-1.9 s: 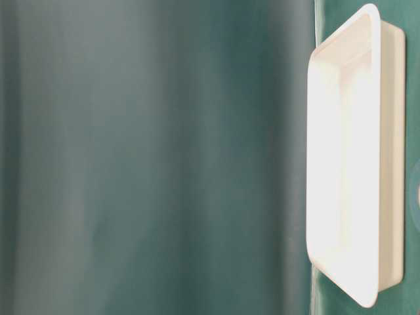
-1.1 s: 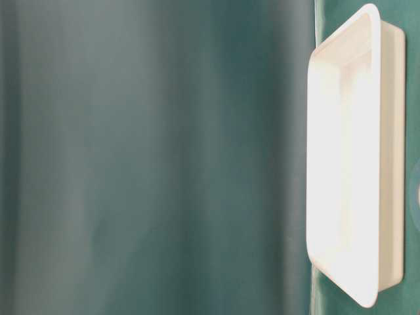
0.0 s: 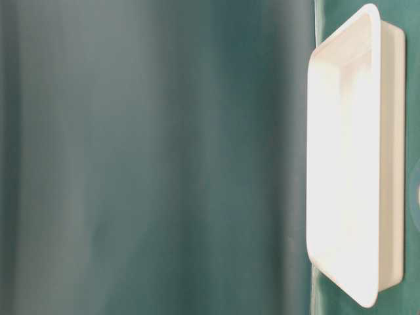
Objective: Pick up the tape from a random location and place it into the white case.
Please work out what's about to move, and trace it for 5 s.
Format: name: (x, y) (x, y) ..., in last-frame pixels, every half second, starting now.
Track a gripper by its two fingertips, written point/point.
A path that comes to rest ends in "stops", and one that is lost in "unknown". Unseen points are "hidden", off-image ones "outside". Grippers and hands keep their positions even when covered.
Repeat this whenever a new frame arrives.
left gripper: outside outside outside outside outside (125, 213)/(138, 207) (140, 185)/(150, 180) (224, 191)/(216, 183) (254, 197)/(247, 188) (255, 198)/(249, 189) (312, 193)/(305, 185)

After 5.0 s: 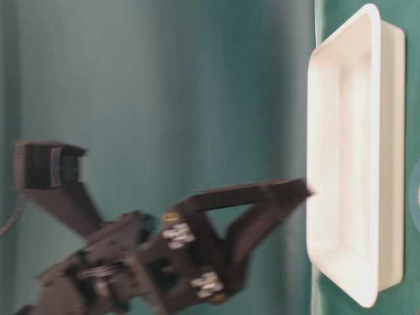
teal tape roll: (417, 196) (417, 196) hidden hidden hidden (383, 209) (233, 204) (139, 221) (148, 205) (164, 187) (178, 170)
left gripper: (313, 193)/(306, 184) (413, 194)/(406, 186) outside outside outside (414, 206)/(402, 204) (249, 203)/(239, 203) (146, 227)/(144, 218) (156, 208)/(154, 200) (173, 185)/(170, 179) (188, 164)/(185, 159)

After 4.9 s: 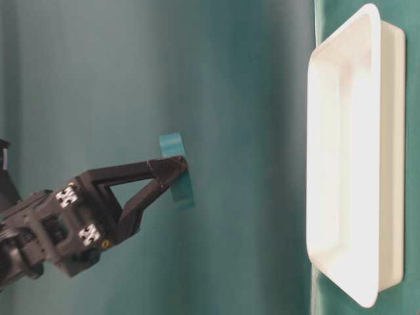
teal tape roll: (177, 171) (184, 160) (189, 151) (189, 148) (190, 144) (250, 155) (322, 169) (346, 171) (348, 171) (352, 172) (357, 172)
left gripper: (187, 166)/(184, 161) (194, 153)/(192, 148) (199, 143)/(197, 139) (200, 140)/(198, 135) (201, 136)/(199, 132) (265, 147)/(261, 143) (343, 162)/(337, 158) (367, 164)/(361, 160) (369, 165)/(362, 160) (354, 161)/(347, 157) (334, 156)/(328, 152)

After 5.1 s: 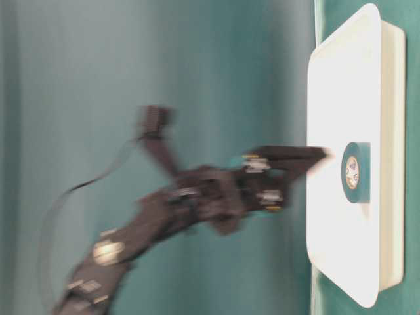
left gripper: (330, 155)/(324, 152) (238, 152)/(233, 146) (253, 141)/(246, 133) (250, 180)/(234, 166) (171, 261)/(168, 257) outside outside outside outside outside outside

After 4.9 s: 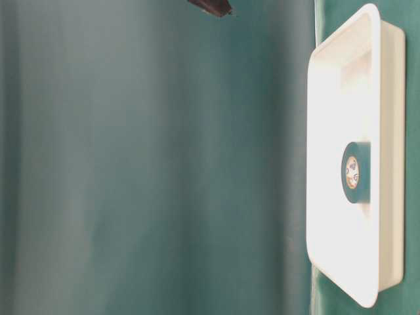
right gripper: (231, 10)/(222, 15) outside outside outside outside outside outside (419, 0)/(419, 12) outside outside outside

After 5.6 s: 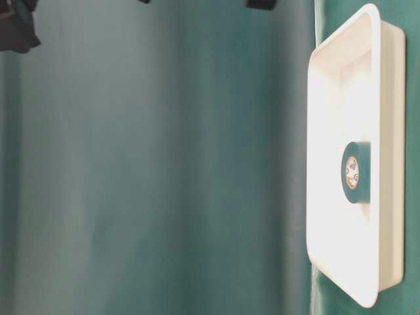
black tape roll: (261, 1) (241, 0) (237, 0) (236, 0) (231, 3) (230, 2) (234, 1) (233, 6) (234, 33) (235, 66) (236, 93)
right gripper: outside outside outside outside (228, 1)/(226, 7) (229, 0)/(227, 1) outside (233, 3)/(232, 5) (234, 29)/(232, 31) (234, 63)/(233, 65) (235, 91)/(233, 93)

